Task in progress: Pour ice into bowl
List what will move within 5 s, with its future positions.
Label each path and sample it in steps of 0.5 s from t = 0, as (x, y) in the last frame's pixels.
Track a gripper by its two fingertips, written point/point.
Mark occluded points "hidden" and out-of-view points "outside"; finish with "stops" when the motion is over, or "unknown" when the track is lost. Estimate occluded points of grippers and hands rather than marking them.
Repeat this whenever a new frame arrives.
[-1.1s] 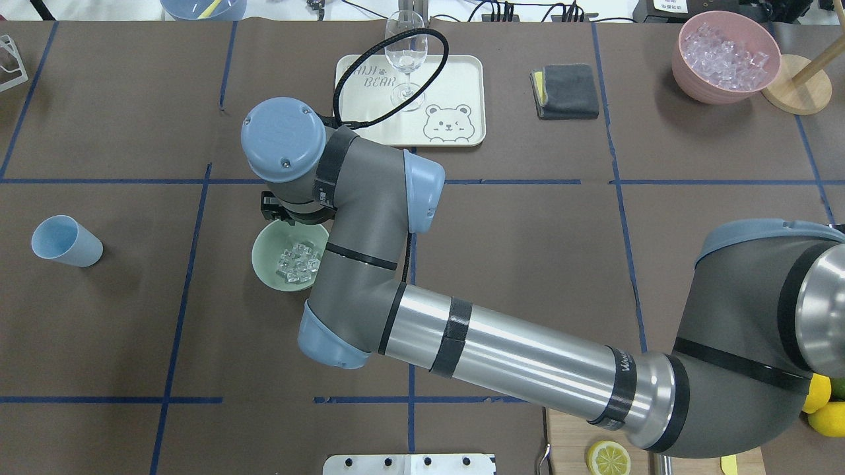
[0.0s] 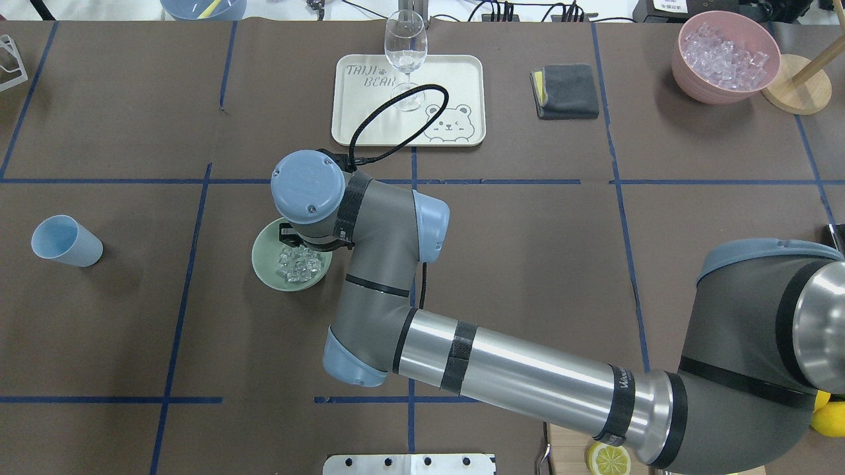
green bowl with ice: (291, 255) (288, 252) (283, 227) (372, 179) (515, 180) (664, 186) (748, 210) (735, 230) (709, 245) (703, 251) (702, 252)
robot's right gripper: (312, 245)/(350, 244) (328, 248)/(330, 248) (323, 224)/(326, 224) (404, 179)/(407, 179) (565, 165)/(567, 165) (705, 166)/(707, 166) (783, 209)/(785, 209) (765, 223)/(766, 222) (732, 241)/(734, 241) (725, 245)/(732, 244) (747, 214)/(785, 210)

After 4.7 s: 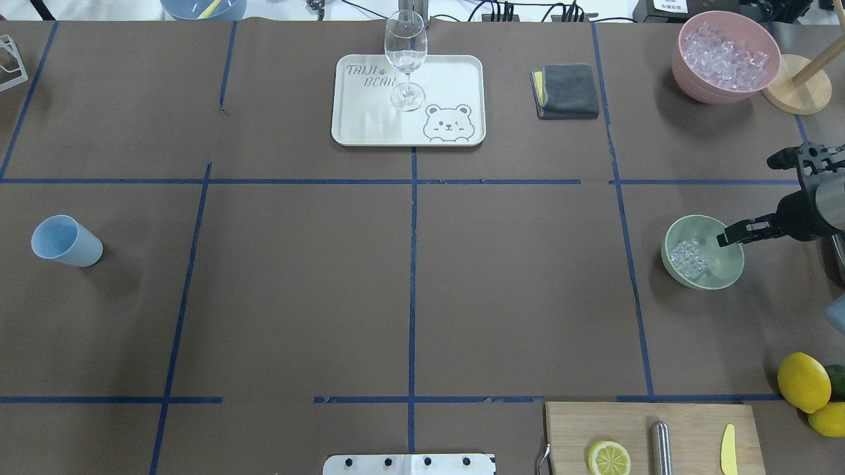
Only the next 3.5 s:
robot's right gripper: (721, 240)/(740, 237) (780, 201)/(824, 194) outside outside outside outside stops

